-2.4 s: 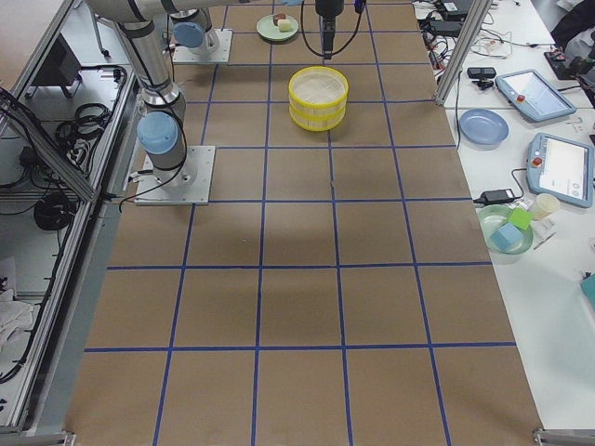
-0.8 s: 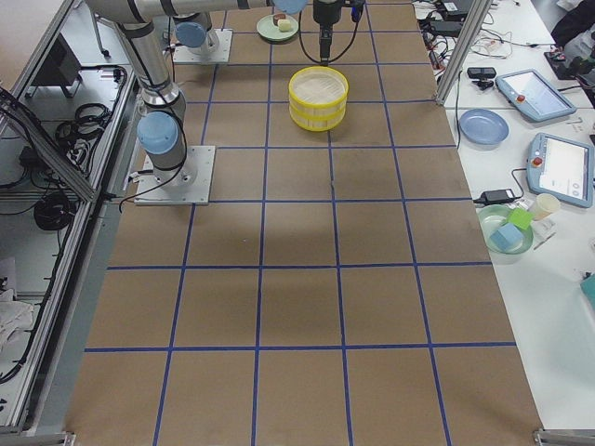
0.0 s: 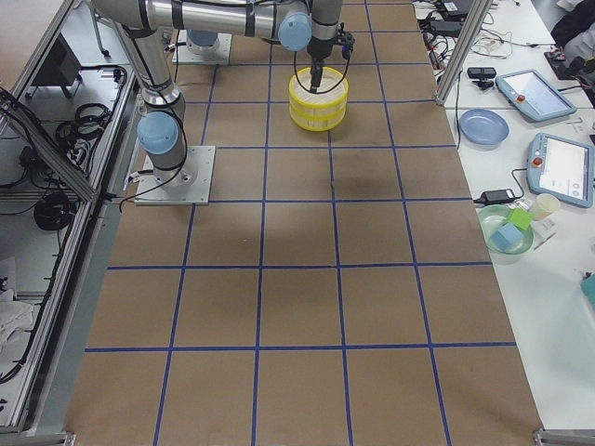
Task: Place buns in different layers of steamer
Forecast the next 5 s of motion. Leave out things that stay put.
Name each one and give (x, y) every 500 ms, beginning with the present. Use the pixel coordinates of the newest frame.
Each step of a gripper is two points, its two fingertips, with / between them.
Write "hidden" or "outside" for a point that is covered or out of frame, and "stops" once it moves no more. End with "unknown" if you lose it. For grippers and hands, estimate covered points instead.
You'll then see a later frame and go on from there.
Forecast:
yellow upper steamer layer: (318, 92) (318, 92) (318, 92) (318, 92) (317, 93) (318, 92) (320, 89) (322, 87) (328, 94) (334, 102) (334, 111)
robot's left gripper: outside outside/(292, 4) (287, 4)/(291, 14) (286, 13)/(290, 22) (284, 18)/(287, 27) (282, 23)/(283, 26) (282, 19)/(283, 20) (300, 9)/(301, 9) (319, 12)/(320, 13) (324, 19)/(324, 20) (324, 46)/(324, 47)
robot's right gripper: (314, 74)/(313, 91) (308, 92)/(308, 107) (312, 98)/(311, 110) (312, 98)/(311, 110) (312, 100)/(311, 112) (312, 103)/(311, 111) (312, 107)/(312, 108) (319, 101)/(319, 103) (323, 92)/(323, 94) (333, 109)/(333, 111) (334, 140)/(334, 142)

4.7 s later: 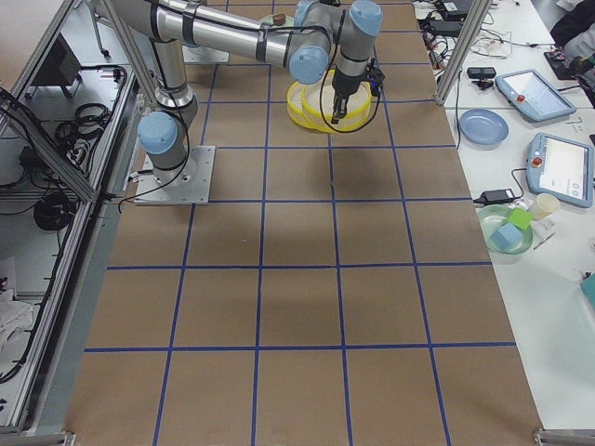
yellow upper steamer layer: (337, 105) (333, 113) (330, 121) (328, 123) (325, 115) (321, 105) (317, 96) (313, 88) stops
robot's left gripper: (325, 26)/(325, 26) (323, 57)/(323, 57) (320, 79)/(321, 80) (317, 77)/(324, 82) (317, 69)/(327, 76) (325, 37)/(334, 45) outside/(324, 11) outside outside/(293, 6) (282, 7)/(286, 15) (282, 14)/(285, 22)
robot's right gripper: (335, 123)/(335, 125) (333, 141)/(333, 143) (331, 141)/(331, 143) (329, 141)/(329, 143) (329, 136)/(329, 138) (321, 116)/(321, 118) (312, 99)/(312, 100) (310, 98)/(310, 99) (315, 101)/(315, 102) (315, 105)/(316, 106) (313, 108)/(314, 109)

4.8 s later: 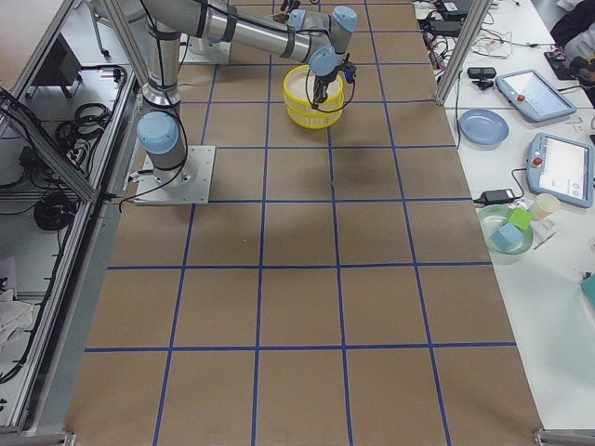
robot's left gripper: (282, 12)/(285, 20) (281, 14)/(285, 22) (280, 16)/(285, 23) (279, 19)/(282, 23) (280, 17)/(281, 18) (290, 1)/(291, 1) outside outside/(306, 0) outside stops
robot's right gripper: (314, 107)/(314, 109) (314, 107)/(314, 108) (314, 107)/(314, 109) (313, 109)/(313, 110) (316, 107)/(316, 108) (320, 102)/(320, 103) (316, 103)/(316, 105) (313, 104)/(313, 106) (309, 94)/(308, 95) (313, 94)/(312, 96) (314, 98)/(313, 100)

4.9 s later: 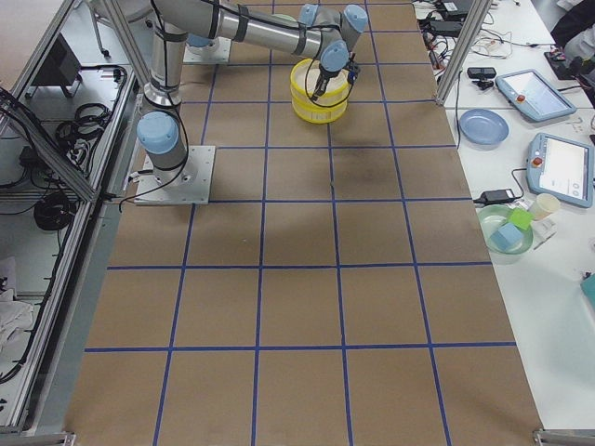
robot's left gripper: outside outside outside outside outside outside (315, 0)/(316, 1) (328, 19)/(329, 20) (329, 50)/(330, 51) (322, 61)/(329, 64) (322, 45)/(333, 50)
robot's right gripper: (314, 98)/(313, 99) (314, 100)/(313, 102) (315, 99)/(315, 100) (315, 100)/(315, 101) (313, 101)/(313, 103) (311, 96)/(310, 102) (319, 63)/(316, 78) (326, 32)/(324, 50) stops

